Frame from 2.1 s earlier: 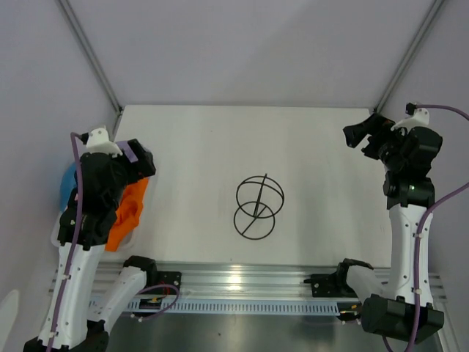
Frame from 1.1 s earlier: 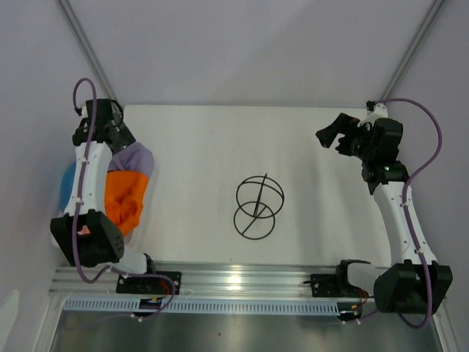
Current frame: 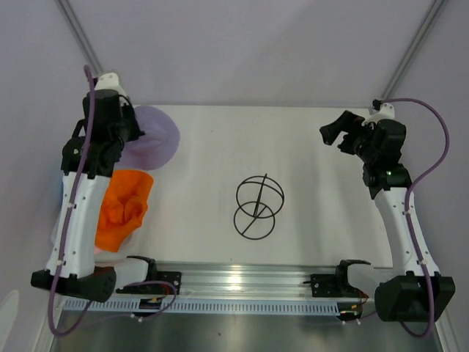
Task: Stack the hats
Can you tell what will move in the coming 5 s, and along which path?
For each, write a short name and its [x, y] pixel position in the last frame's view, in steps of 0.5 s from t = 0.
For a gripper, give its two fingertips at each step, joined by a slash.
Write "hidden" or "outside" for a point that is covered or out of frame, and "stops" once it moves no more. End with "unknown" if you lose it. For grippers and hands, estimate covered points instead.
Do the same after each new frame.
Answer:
purple bucket hat: [145, 138] [209, 169] [237, 183] [265, 200] [259, 206] [260, 206] [258, 203] stops
robot's left gripper: [133, 123]/[133, 123] [190, 138]/[190, 138] [237, 152]/[237, 152] [267, 165]/[267, 165] [267, 186]/[267, 186] [254, 184]/[278, 198] [211, 166]/[238, 168] [202, 178]/[226, 176] [188, 183]/[212, 176] [127, 195]/[150, 177] [134, 214]/[147, 201]
robot's right gripper: [322, 128]/[344, 135] [328, 132]/[349, 141] [315, 145]/[328, 154] [309, 161]/[322, 173] [303, 181]/[315, 193] [294, 192]/[308, 203] [290, 191]/[303, 198] [291, 193]/[291, 193] [297, 203]/[301, 204] [318, 149]/[335, 157] [313, 154]/[330, 162]

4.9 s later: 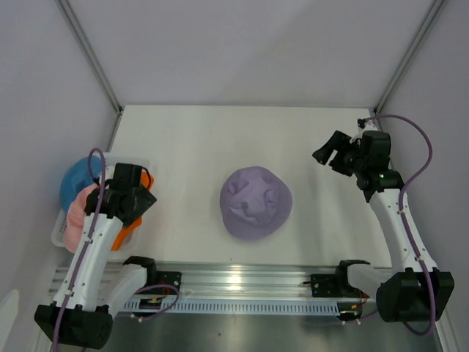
orange bucket hat: [122, 208] [124, 198] [153, 163] [220, 172] [248, 183] [254, 189] [257, 197] [260, 201] [260, 199] stops
pink bucket hat: [94, 218] [96, 218] [105, 217] stops
robot's left gripper: [132, 219]/[148, 204] [131, 200]/[131, 200] [148, 136]/[148, 136] [210, 153]/[210, 153] [252, 165]/[252, 165] [266, 170]/[266, 170] [275, 179]/[275, 179] [261, 176]/[285, 189] [191, 181]/[216, 177] [216, 206]/[232, 196] [226, 198]/[234, 187]
robot's right gripper: [314, 154]/[331, 161] [313, 155]/[328, 162] [307, 143]/[323, 149] [304, 132]/[317, 135] [290, 155]/[295, 163] [287, 161]/[292, 171] [288, 174]/[290, 177] [295, 183]/[295, 183] [296, 199]/[296, 199] stops

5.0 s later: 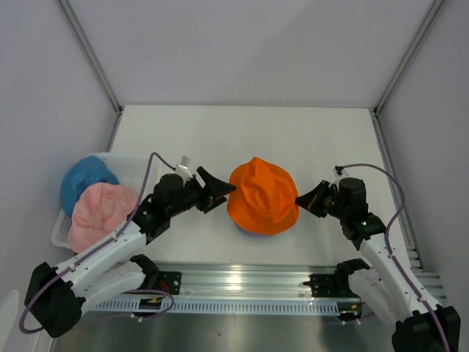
pink bucket hat: [103, 216] [103, 216] [103, 216] [103, 216] [103, 216] [103, 216] [103, 216] [103, 216] [103, 216] [121, 179] [166, 167]
robot's left gripper: [226, 198]/[235, 187] [232, 200]/[238, 191] [230, 196]/[230, 196] [237, 201]/[237, 201] [226, 208]/[235, 201] [193, 191]/[215, 180] [93, 188]/[110, 164] [98, 198]/[112, 180] [105, 193]/[112, 184] [116, 167]/[116, 167] [156, 144]/[156, 144]
robot's right gripper: [295, 200]/[295, 200] [294, 200]/[294, 200] [294, 200]/[294, 200] [294, 198]/[294, 198] [296, 196]/[296, 196] [297, 175]/[319, 184] [303, 143]/[326, 150] [299, 144]/[320, 152] [299, 145]/[320, 151] [302, 142]/[323, 150] [306, 134]/[323, 140]

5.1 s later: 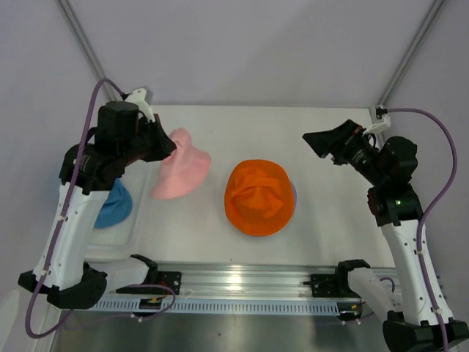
pink bucket hat: [181, 166] [224, 167] [249, 177] [253, 177] [256, 179] [260, 187] [264, 188] [264, 189] [265, 189] [265, 190] [263, 197]
robot's left gripper: [174, 145]/[174, 145] [213, 144]/[213, 144] [245, 152]/[245, 152] [254, 151]/[254, 151] [266, 159]/[266, 159] [264, 173]/[264, 173] [237, 183]/[262, 188] [204, 199]/[222, 192] [228, 191]/[235, 184] [229, 191]/[229, 191] [226, 205]/[226, 205]
robot's right gripper: [305, 134]/[320, 139] [294, 150]/[302, 160] [289, 151]/[293, 165] [289, 165]/[293, 179] [287, 170]/[288, 173] [294, 183]/[294, 183] [301, 197]/[301, 197] stops

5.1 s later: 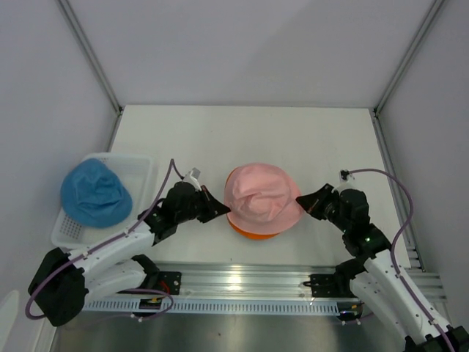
pink bucket hat: [263, 199] [259, 199] [253, 200] stops
blue bucket hat: [95, 194] [95, 194] [95, 194] [95, 194] [95, 194] [95, 194] [95, 194] [95, 193] [103, 165] [143, 146] [199, 164]
robot's left gripper: [228, 210]/[228, 210] [233, 210]/[233, 210] [226, 210]/[226, 210] [200, 212]/[220, 208] [120, 168]/[145, 151] [85, 189]/[102, 169] [88, 177]/[98, 168] [94, 181]/[102, 174] [97, 170]/[97, 170] [126, 128]/[126, 128] [201, 151]/[201, 151]
robot's right gripper: [298, 198]/[298, 198] [293, 200]/[293, 200] [290, 201]/[291, 202] [292, 192]/[310, 197] [307, 156]/[330, 163] [298, 159]/[320, 165] [300, 154]/[321, 161] [303, 150]/[324, 157] [304, 150]/[324, 157] [303, 143]/[321, 148] [294, 149]/[309, 151]

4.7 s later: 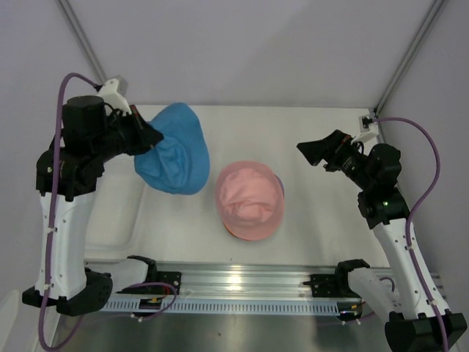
blue bucket hat: [173, 150] [222, 176] [241, 188] [246, 193] [258, 194] [259, 197] [261, 197] [260, 197] [258, 197] [255, 199] [253, 198]
robot's left gripper: [161, 135]/[161, 135] [220, 159]/[220, 159] [236, 168]/[236, 168] [247, 175]/[247, 175] [224, 164]/[249, 169] [202, 185]/[226, 180] [220, 188]/[231, 183] [222, 187]/[232, 181] [232, 182]/[232, 182] [221, 186]/[221, 186] [222, 188]/[222, 188]
robot's right gripper: [299, 144]/[316, 147] [284, 155]/[298, 156] [267, 167]/[278, 165] [271, 171]/[271, 171] [287, 181]/[287, 181] [288, 195]/[288, 195] [290, 195]/[290, 195] [287, 194]/[287, 194] [287, 194]/[287, 194] [285, 195]/[285, 195] [281, 194]/[281, 194]

